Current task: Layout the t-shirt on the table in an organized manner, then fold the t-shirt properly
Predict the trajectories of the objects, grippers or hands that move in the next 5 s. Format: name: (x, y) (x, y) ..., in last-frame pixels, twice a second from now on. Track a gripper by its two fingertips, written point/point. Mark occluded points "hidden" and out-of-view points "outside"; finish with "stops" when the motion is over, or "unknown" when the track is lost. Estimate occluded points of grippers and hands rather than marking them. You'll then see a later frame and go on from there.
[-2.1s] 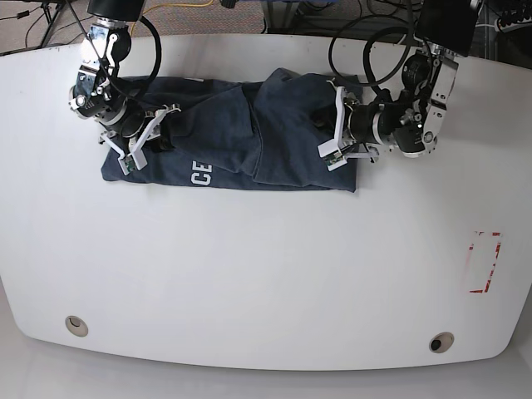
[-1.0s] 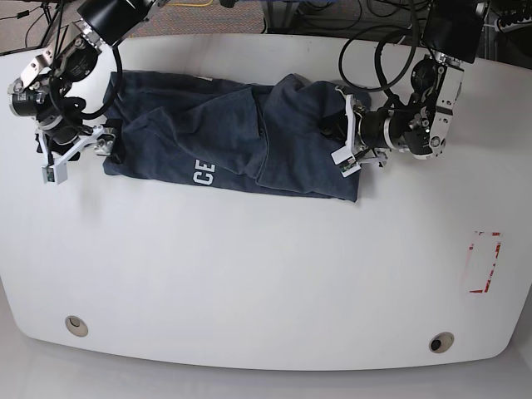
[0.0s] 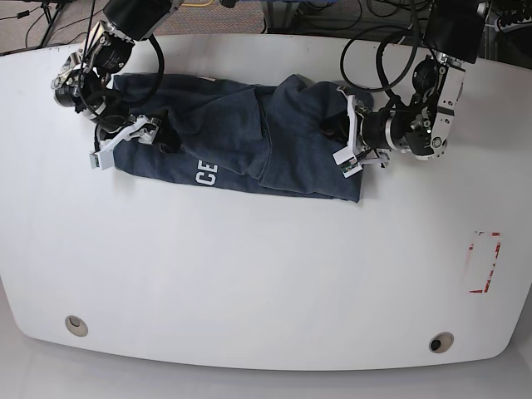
navy blue t-shirt: (241, 136) (231, 142) (220, 148) (209, 155) (214, 156) (224, 155) (229, 154) (234, 154) stops
robot's left gripper: (327, 134)/(325, 132) (321, 135)/(319, 132) (290, 136)/(288, 134) (268, 139)/(266, 138) (247, 142)/(244, 140) (238, 142)/(236, 140) (238, 143)/(236, 142) (242, 147)/(236, 142) (262, 170)/(247, 159) (294, 174)/(278, 162) (292, 157)/(277, 146)
robot's right gripper: (171, 150)/(139, 143) (157, 135)/(148, 134) (125, 146)/(122, 146) (131, 174)/(128, 175) (169, 174)/(166, 176) (199, 177)/(196, 179) (216, 171)/(201, 182) (245, 157)/(219, 178) (244, 163)/(218, 185) (239, 162)/(213, 184) (230, 171)/(213, 184)

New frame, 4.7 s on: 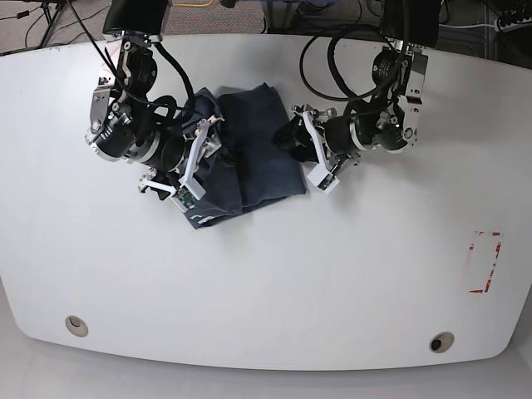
navy blue t-shirt: (234, 154) (234, 154) (227, 155) (220, 156) stops
robot's left gripper: (294, 161)/(279, 150) (288, 156)/(273, 145) (278, 154)/(263, 143) (277, 156)/(263, 146) (277, 156)/(263, 146) (277, 156)/(263, 146) (277, 157)/(262, 147) (310, 181)/(294, 169) (399, 206)/(383, 198) (386, 205)/(370, 195) (281, 176)/(267, 160)
robot's right gripper: (233, 164)/(207, 185) (229, 172)/(215, 183) (226, 172)/(225, 173) (256, 174)/(255, 174) (275, 184)/(274, 185) (295, 182)/(280, 195) (304, 169)/(270, 204) (247, 184)/(224, 200) (268, 188)/(259, 194) (275, 182)/(266, 188) (206, 218)/(195, 225)

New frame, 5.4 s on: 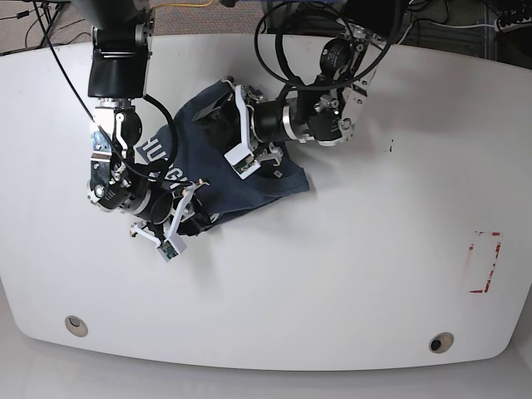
navy blue t-shirt: (220, 156) (219, 158) (223, 165) (234, 166) (238, 169) (238, 169) (247, 168) (259, 168) (267, 168) (274, 169) (293, 170)
robot's left gripper: (212, 148)/(199, 130) (222, 145)/(210, 131) (266, 174)/(254, 160) (296, 211)/(283, 197) (273, 223)/(260, 205) (259, 170)/(246, 154) (270, 164)/(257, 152) (303, 176)/(291, 161) (272, 216)/(257, 201) (232, 207)/(213, 196) (266, 180)/(248, 169)
robot's right gripper: (205, 227)/(195, 233) (205, 215)/(196, 219) (176, 175)/(167, 178) (175, 146)/(165, 150) (186, 171)/(175, 176) (199, 174)/(189, 178) (205, 165)/(195, 169) (229, 162)/(219, 167) (177, 182)/(166, 187) (146, 185)/(128, 190) (147, 183)/(129, 189)

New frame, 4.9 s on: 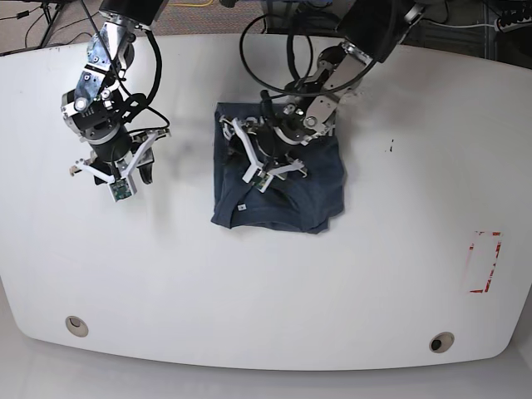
navy blue t-shirt: (279, 170) (347, 165) (416, 155) (482, 146) (524, 137) stops
robot's left gripper: (253, 181)/(235, 170) (330, 170)/(313, 159) (409, 162)/(393, 151) (465, 153)/(449, 143) (506, 146)/(491, 136) (485, 204)/(467, 192) (412, 205)/(391, 196) (388, 96)/(367, 84) outside outside (382, 0)/outside
robot's right gripper: (147, 183)/(129, 189) (148, 184)/(130, 190) (150, 182)/(132, 188) (149, 182)/(131, 188) (151, 174)/(133, 180) (163, 183)/(145, 190) (175, 169)/(158, 176) (183, 91)/(165, 98) (187, 3)/(170, 10) outside outside

